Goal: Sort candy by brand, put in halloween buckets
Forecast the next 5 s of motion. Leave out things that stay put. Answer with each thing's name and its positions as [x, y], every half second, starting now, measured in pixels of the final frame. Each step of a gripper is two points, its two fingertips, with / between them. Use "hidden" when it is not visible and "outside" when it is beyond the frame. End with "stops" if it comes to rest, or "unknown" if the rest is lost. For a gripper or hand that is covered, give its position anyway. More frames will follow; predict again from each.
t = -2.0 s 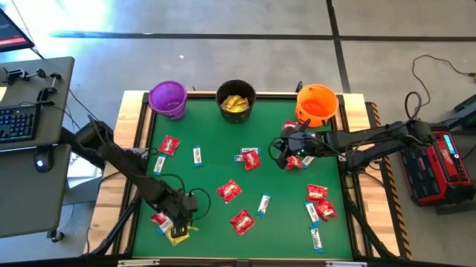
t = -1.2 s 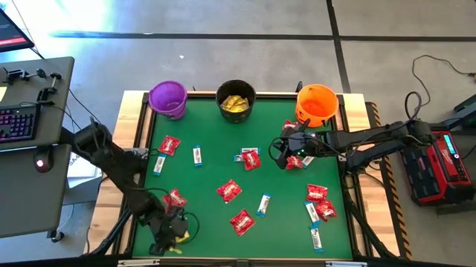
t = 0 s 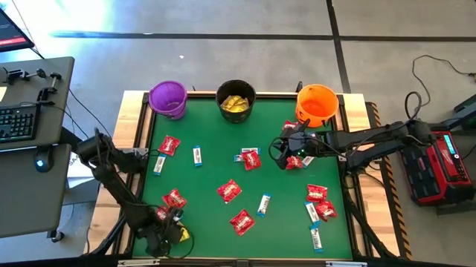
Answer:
yellow candy packet: [180, 234] [189, 231] [216, 177] [232, 102] [242, 91] [241, 95] [239, 103] [236, 105] hidden hidden hidden
robot's left gripper: [176, 233]/[174, 238] [184, 231]/[184, 231] [209, 175]/[209, 175] [227, 110]/[227, 110] [240, 94]/[240, 94] [236, 101]/[237, 101] [239, 104]/[242, 108] [250, 100]/[250, 100] [255, 107]/[255, 107] [255, 110]/[255, 110] [257, 114]/[257, 114]
robot's right gripper: [273, 145]/[273, 145] [273, 145]/[273, 145] [273, 143]/[273, 143] [273, 138]/[273, 138] [273, 136]/[273, 136] [273, 136]/[273, 136] [274, 136]/[275, 135] [289, 144]/[294, 141] [310, 158]/[317, 159] [308, 159]/[315, 161] [311, 156]/[313, 156]

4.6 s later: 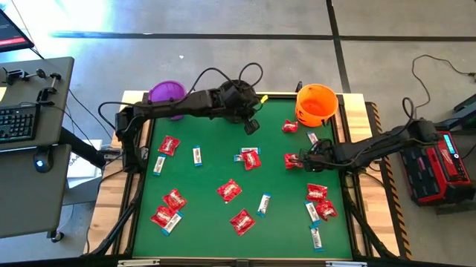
robot's left gripper: [256, 111]/[256, 111] [259, 116]/[259, 116] [264, 126]/[264, 126] [269, 136]/[269, 136] [269, 138]/[270, 138] [265, 140]/[265, 140] [265, 140]/[265, 140] [265, 140]/[265, 141] [264, 141]/[264, 141] [262, 141]/[262, 141] [260, 137]/[260, 137]
robot's right gripper: [308, 157]/[315, 159] [312, 156]/[312, 156] [304, 157]/[304, 157] [300, 153]/[301, 153] [293, 151]/[304, 148] [291, 152]/[298, 150] [294, 153]/[294, 152] [295, 157]/[299, 155] [296, 157]/[303, 152] [297, 158]/[297, 158] [287, 148]/[287, 148]

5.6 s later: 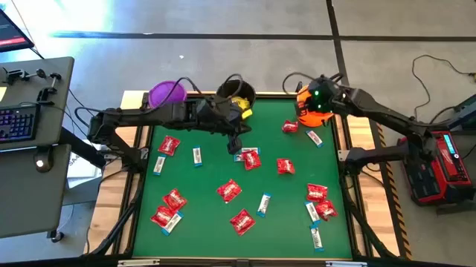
robot's left gripper: [251, 128]/[251, 128] [247, 121]/[247, 121] [244, 113]/[244, 113] [238, 112]/[238, 112] [227, 120]/[227, 120] [217, 137]/[217, 137] [201, 153]/[201, 153] [192, 155]/[197, 156] [189, 151]/[198, 150] [192, 155]/[202, 155] [191, 155]/[198, 156]
robot's right gripper: [306, 102]/[306, 102] [310, 99]/[310, 99] [311, 103]/[311, 103] [312, 104]/[316, 104] [311, 101]/[312, 101] [304, 98]/[304, 98] [283, 111]/[283, 111] [271, 119]/[271, 119] stops

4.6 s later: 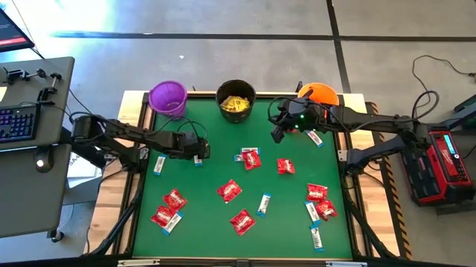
white and blue candy bar: [197, 156] [195, 156] [193, 154] [213, 143] [221, 116] [222, 115] [226, 115] [228, 126] [225, 169] [225, 177] [225, 177]
robot's left gripper: [192, 155]/[202, 155] [192, 155]/[196, 156] [193, 152]/[194, 152] [211, 140]/[211, 140] [219, 114]/[219, 114] [220, 114]/[220, 114] [221, 114]/[221, 114] [224, 119]/[224, 119] [224, 125]/[224, 125] stops
robot's right gripper: [268, 119]/[268, 119] [268, 119]/[268, 119] [268, 119]/[268, 119] [257, 127]/[258, 125] [233, 131]/[236, 126] [223, 127]/[226, 123] [220, 120]/[222, 118] [219, 120]/[222, 116] [222, 123]/[222, 122] [253, 127]/[253, 127] [259, 151]/[259, 151]

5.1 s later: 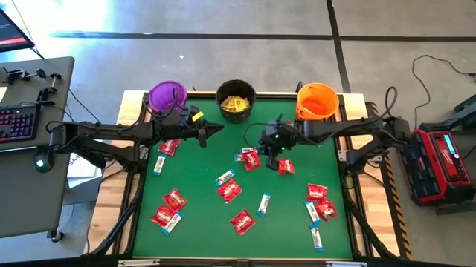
robot's right gripper: [258, 154]/[258, 153] [256, 153]/[257, 144] [257, 154]/[257, 146] [256, 156]/[255, 148] [255, 154]/[255, 153] [257, 147]/[257, 147] [266, 131]/[266, 131] [256, 150]/[259, 143] [258, 155]/[259, 148] [258, 150]/[258, 148] [258, 146]/[258, 146]

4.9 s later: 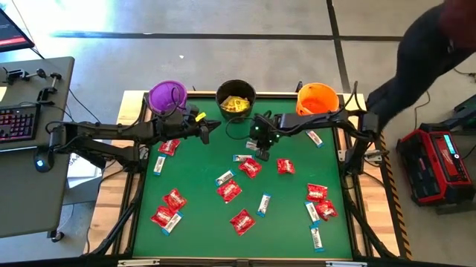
white and blue candy bar: [254, 146] [260, 131] [300, 88] [308, 102] [312, 108] stops
robot's left gripper: [221, 123]/[221, 123] [221, 123]/[221, 123] [221, 126]/[221, 126] [221, 127]/[221, 127] [221, 127]/[221, 127] [221, 131]/[221, 131] [221, 139]/[221, 139] stops
robot's right gripper: [257, 146]/[257, 146] [265, 131]/[265, 131] [304, 94]/[304, 94] [319, 95]/[319, 95] [323, 99]/[323, 99] [312, 105]/[312, 105] [303, 138]/[303, 138] [306, 186]/[310, 182] [302, 204]/[309, 200] [304, 208]/[313, 204] [305, 207]/[310, 205]

